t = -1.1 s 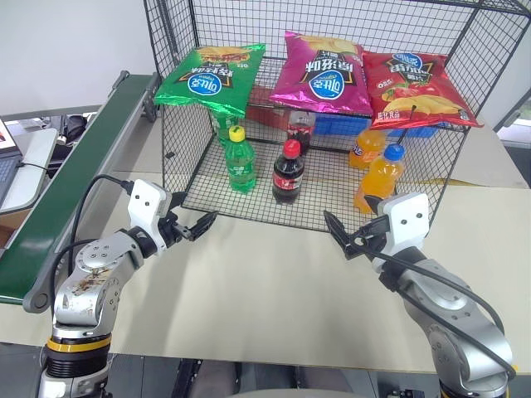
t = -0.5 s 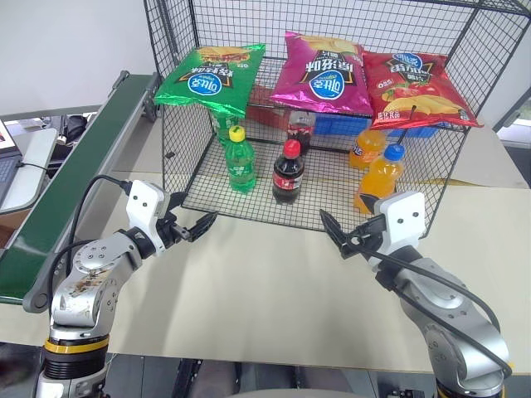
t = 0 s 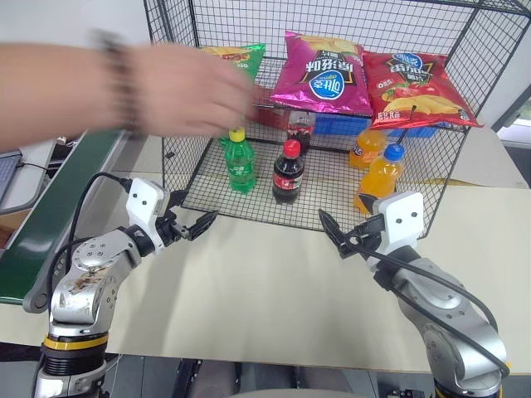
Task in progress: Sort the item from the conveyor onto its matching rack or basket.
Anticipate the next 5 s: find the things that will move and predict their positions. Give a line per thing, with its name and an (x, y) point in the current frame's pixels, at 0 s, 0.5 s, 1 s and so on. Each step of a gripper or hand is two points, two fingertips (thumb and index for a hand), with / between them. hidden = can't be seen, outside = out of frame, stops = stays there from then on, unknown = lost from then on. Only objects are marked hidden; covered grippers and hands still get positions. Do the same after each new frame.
orange soda bottle with blue cap: (379, 180) (379, 180) (295, 57) (105, 60) (103, 74) (85, 95) (63, 122) (37, 154) (46, 169) (113, 157) (194, 167)
left gripper: (219, 211)/(189, 191) (218, 210)/(188, 190) (213, 212)/(184, 191) (187, 199)/(155, 182) (118, 166)/(78, 163) (67, 163)/(23, 171) (63, 168)/(19, 175) (57, 169)/(11, 178) (74, 172)/(37, 178) (140, 170)/(105, 165) (219, 189)/(188, 172)
right gripper: (319, 209)/(358, 194) (319, 208)/(359, 195) (318, 209)/(358, 194) (304, 201)/(341, 180) (257, 176)/(282, 134) (236, 161)/(257, 114) (235, 160)/(255, 113) (234, 159)/(255, 112) (240, 165)/(259, 119) (256, 182)/(273, 138) (261, 192)/(278, 152)
human hand: (247, 116)/(261, 99) (388, 153)/(413, 148) (266, 30)/(298, 17) (98, 47)/(116, 39) (105, 56)/(124, 45) outside outside outside outside outside outside

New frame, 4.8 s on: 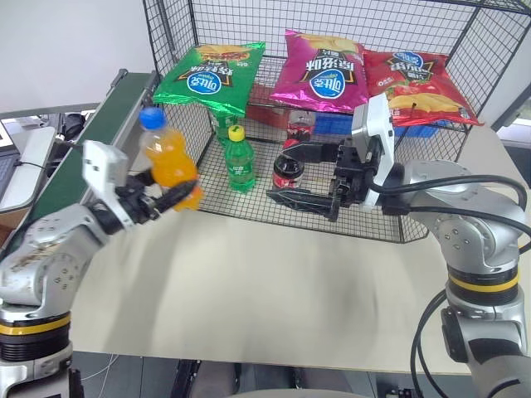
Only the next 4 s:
orange soda bottle with blue cap: (172, 162) (228, 175) (262, 184) (262, 184) (304, 196) (360, 191) (377, 175) (378, 169) (379, 170)
left gripper: (198, 180)/(164, 167) (249, 202)/(223, 178) (281, 217)/(261, 184) (280, 220)/(261, 182) (273, 218)/(261, 176) (283, 217)/(274, 173) (290, 214)/(279, 171) stops
right gripper: (265, 192)/(281, 152) (255, 192)/(274, 153) (249, 193)/(269, 158) (251, 194)/(267, 167) (292, 202)/(312, 181) (346, 189)/(375, 184) (364, 170)/(395, 173) (364, 162)/(397, 167) (361, 160)/(404, 164)

